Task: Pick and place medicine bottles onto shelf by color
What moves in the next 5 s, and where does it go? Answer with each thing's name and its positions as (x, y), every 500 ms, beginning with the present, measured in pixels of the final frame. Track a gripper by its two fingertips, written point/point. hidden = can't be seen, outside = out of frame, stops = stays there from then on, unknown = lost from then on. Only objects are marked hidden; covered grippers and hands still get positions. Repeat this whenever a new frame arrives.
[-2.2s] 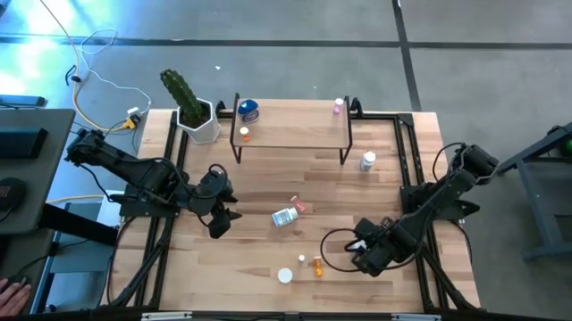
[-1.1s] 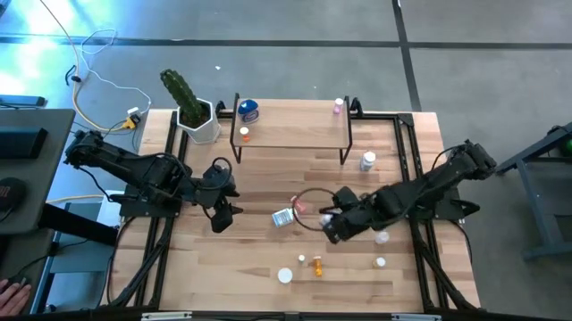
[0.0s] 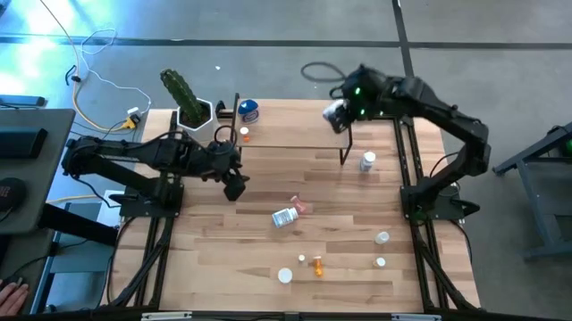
white labeled medicine bottle: (333, 112) (338, 101) (337, 114) (336, 120) stops
robot's left gripper: (241, 167)/(248, 178) (240, 157)/(248, 167) (240, 158)/(248, 168) (240, 158)/(248, 168) (241, 160)/(248, 171) (241, 168)/(249, 179) (257, 202)/(259, 216) (268, 237)/(266, 254) (275, 257)/(272, 275) (281, 259)/(277, 278) (284, 246)/(282, 268)
robot's right gripper: (335, 113)/(343, 108) (335, 100)/(343, 95) (338, 118)/(344, 112) (334, 124)/(340, 118) (333, 124)/(341, 117) (334, 122)/(344, 114) (335, 124)/(346, 117) (332, 140)/(342, 132) (329, 153)/(339, 143) (329, 158)/(339, 147) (329, 158)/(339, 147)

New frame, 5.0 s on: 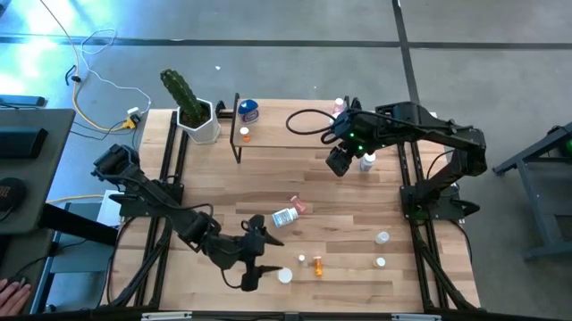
large amber bottle with white cap: (285, 276) (285, 276) (285, 276) (285, 275) (285, 275) (285, 274) (285, 274) (285, 270) (286, 244) (280, 189) (273, 134)
robot's left gripper: (284, 246)/(282, 268) (290, 263)/(287, 284) (290, 269)/(287, 289) (288, 267)/(286, 286) (287, 264)/(285, 283) (289, 264)/(287, 283) (289, 267)/(287, 280) (290, 264)/(288, 277) (290, 237)/(289, 251) (285, 175)/(288, 187) (275, 125)/(281, 136)
robot's right gripper: (329, 158)/(339, 147) (329, 157)/(339, 146) (329, 157)/(339, 146) (329, 157)/(339, 146) (329, 155)/(339, 145) (329, 155)/(339, 145) (329, 155)/(339, 145) (329, 154)/(340, 144) (330, 146)/(341, 136) (330, 133)/(341, 124) (327, 118)/(339, 109)

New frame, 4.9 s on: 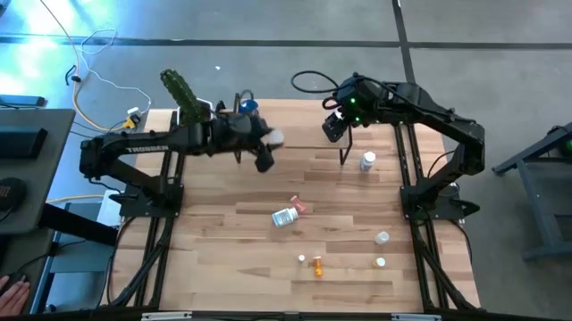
large amber bottle with white cap: (274, 141) (265, 108) (272, 114) (274, 120) (275, 121) (277, 123) stops
robot's left gripper: (276, 132)/(281, 143) (265, 102)/(273, 110) (272, 109)/(279, 118) (271, 114)/(278, 122) (275, 119)/(281, 128) (273, 114)/(280, 123) (277, 118)/(283, 127) (277, 120)/(283, 129) (274, 116)/(283, 128) (275, 121)/(283, 135) (270, 161)/(273, 178)
robot's right gripper: (326, 120)/(338, 111) (332, 111)/(343, 101) (335, 101)/(347, 93) (336, 101)/(348, 93) (337, 103)/(349, 94) (337, 103)/(349, 94) (337, 103)/(349, 94) (337, 103)/(349, 94) (335, 106)/(346, 98) (333, 112)/(344, 104) (330, 132)/(340, 125)

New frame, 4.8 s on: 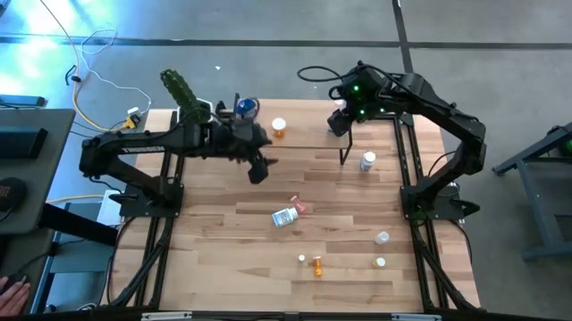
robot's left gripper: (272, 145)/(277, 161) (264, 182)/(264, 200) (253, 217)/(250, 236) (244, 230)/(240, 249) (247, 240)/(243, 258) (254, 235)/(250, 254) (254, 229)/(252, 247) stops
robot's right gripper: (331, 122)/(341, 114) (330, 153)/(340, 144) (323, 190)/(334, 180) (308, 226)/(317, 216) (294, 238)/(298, 223) (294, 253)/(293, 234) (295, 263)/(292, 245) (299, 265)/(297, 250) (301, 262)/(300, 249) stops

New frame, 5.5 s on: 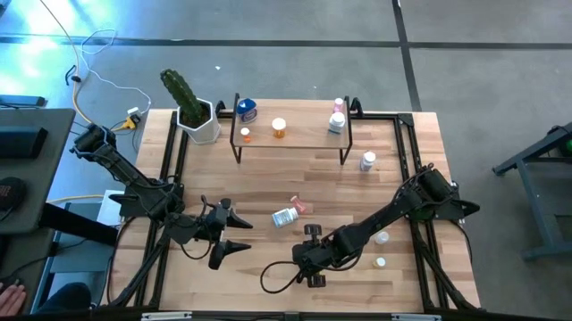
robot's left gripper: (253, 228)/(251, 247) (253, 228)/(251, 247) (252, 226)/(249, 246) (250, 207)/(250, 227) (252, 179)/(255, 198) (251, 156)/(258, 172) (248, 145)/(257, 159) stops
robot's right gripper: (301, 261)/(301, 256) (293, 254)/(293, 250) (279, 232)/(280, 228) (271, 201)/(272, 196) (270, 138)/(272, 134) (297, 85)/(300, 82) (317, 90)/(319, 87) (310, 100)/(313, 98) (311, 103)/(313, 100) (313, 107)/(314, 104) (315, 111)/(317, 107)

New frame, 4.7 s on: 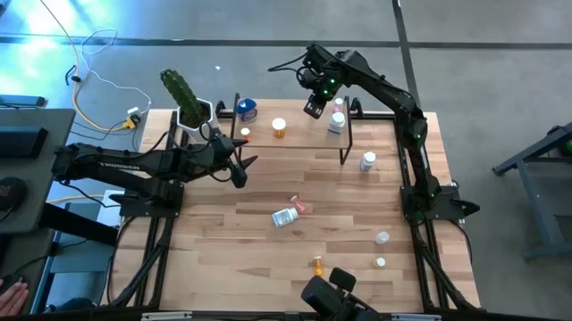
robot's left gripper: (248, 142)/(257, 156) (248, 142)/(257, 156) (248, 142)/(257, 156) (248, 142)/(257, 156) (252, 151)/(259, 166) (254, 173)/(257, 190) (251, 190)/(252, 208) (251, 193)/(251, 211) (251, 192)/(252, 210) (250, 191)/(253, 208) (249, 189)/(253, 205)
robot's right gripper: (313, 108)/(315, 105) (314, 111)/(318, 105) (312, 109)/(316, 103) (313, 97)/(317, 91) (315, 99)/(320, 93) (315, 126)/(320, 118) (322, 153)/(327, 143) (345, 179)/(352, 172) (364, 198)/(372, 193) (378, 220)/(388, 212) (382, 232)/(393, 225)

